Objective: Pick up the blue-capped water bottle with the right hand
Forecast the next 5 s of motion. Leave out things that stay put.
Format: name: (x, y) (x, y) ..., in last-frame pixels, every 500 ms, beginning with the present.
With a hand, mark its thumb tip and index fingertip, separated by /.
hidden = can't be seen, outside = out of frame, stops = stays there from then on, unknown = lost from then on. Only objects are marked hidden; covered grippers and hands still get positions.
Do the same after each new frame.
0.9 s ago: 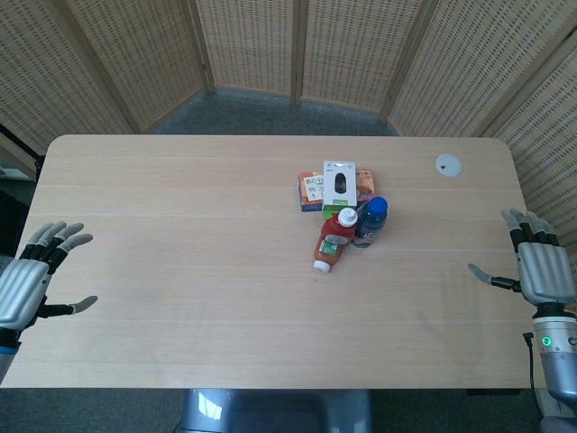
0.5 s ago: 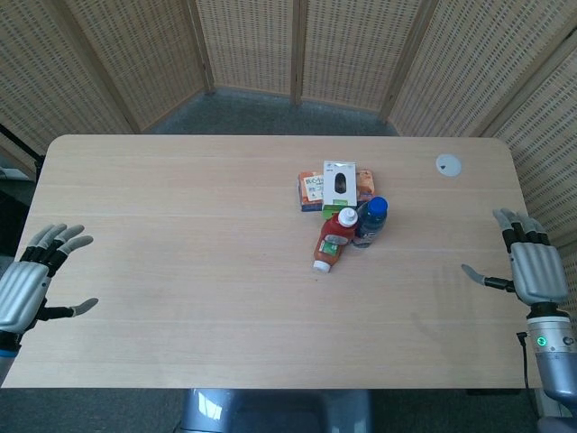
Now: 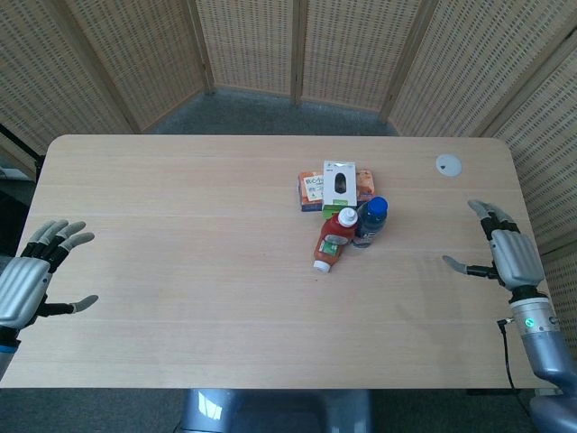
blue-capped water bottle: (370, 223) (370, 223) (370, 223) (370, 223) (369, 222) (369, 222) (370, 221) (369, 221) (368, 220) (374, 226) (387, 221)
red ketchup bottle with white cap: (339, 228) (339, 228) (339, 228) (339, 228) (339, 228) (341, 229) (343, 230) (343, 230) (342, 229) (347, 233) (357, 240)
left robot hand: (97, 297)/(94, 235) (99, 296)/(96, 234) (96, 296)/(94, 234) (92, 296)/(89, 235) (86, 298)/(82, 235) (82, 299)/(75, 237) stops
right robot hand: (443, 257)/(469, 201) (414, 240)/(434, 192) (394, 233)/(410, 189) (382, 232)/(396, 189) (373, 231)/(386, 190) (373, 232)/(385, 187) (379, 238)/(388, 185) (374, 238)/(381, 184) (363, 238)/(368, 183) (367, 239)/(368, 189) (379, 232)/(381, 187)

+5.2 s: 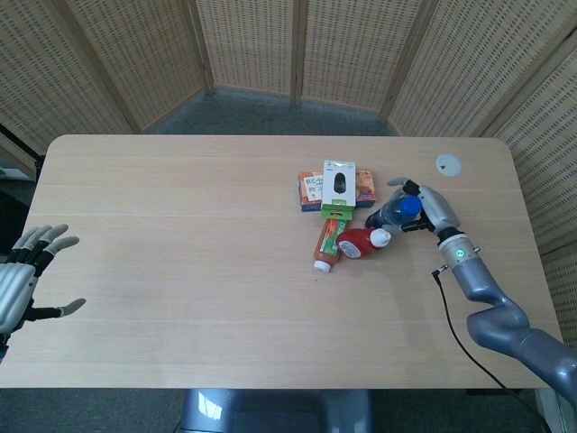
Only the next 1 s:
blue-capped water bottle: (393, 215) (397, 206) (404, 182)
red ketchup bottle with white cap: (361, 242) (391, 252) (397, 254)
right robot hand: (384, 227)/(388, 183) (388, 218)/(391, 171) (395, 197)/(399, 141)

